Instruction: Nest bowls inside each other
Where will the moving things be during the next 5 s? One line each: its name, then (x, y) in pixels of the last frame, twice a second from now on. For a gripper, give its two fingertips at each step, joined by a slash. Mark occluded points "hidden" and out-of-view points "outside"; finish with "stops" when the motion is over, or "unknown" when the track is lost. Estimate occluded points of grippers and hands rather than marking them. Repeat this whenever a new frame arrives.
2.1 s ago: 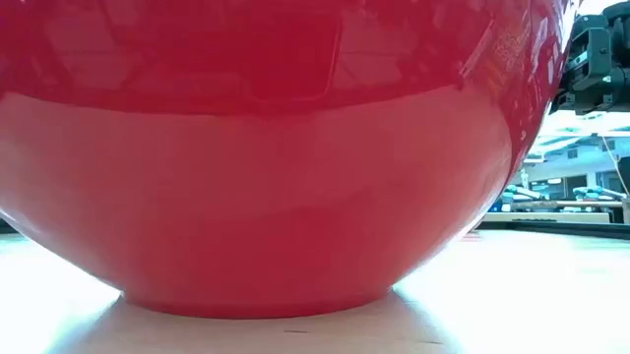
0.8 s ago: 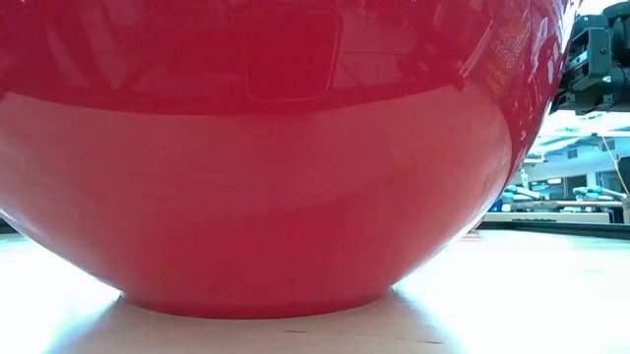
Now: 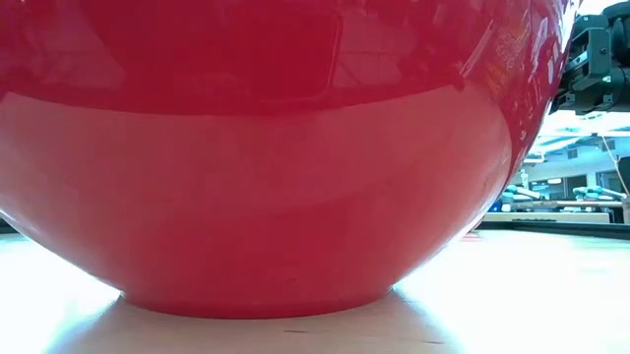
right gripper: (482, 96)/(472, 102) (468, 94)/(458, 100) (438, 56)/(426, 66) (418, 20)/(404, 34) outside outside outside outside outside outside outside

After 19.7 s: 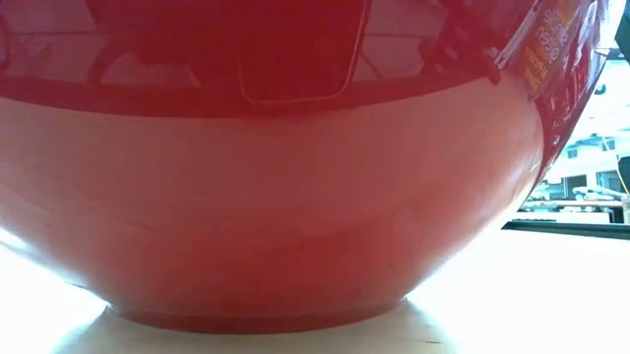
right gripper: outside outside outside outside outside outside outside outside (458, 172)/(438, 152) (468, 188)/(446, 164) (465, 198)/(446, 177)

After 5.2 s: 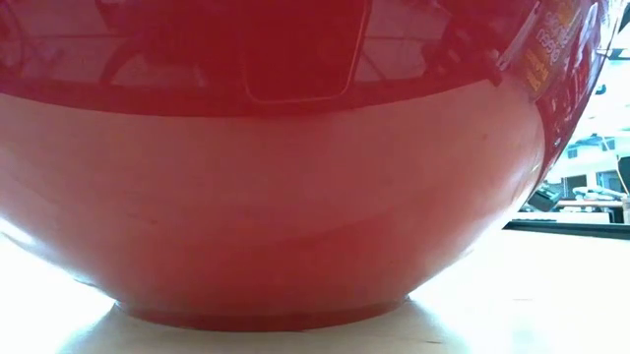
right gripper: (463, 202)/(445, 182) (443, 205)/(435, 197) (428, 199)/(423, 194) outside outside outside outside outside outside outside outside

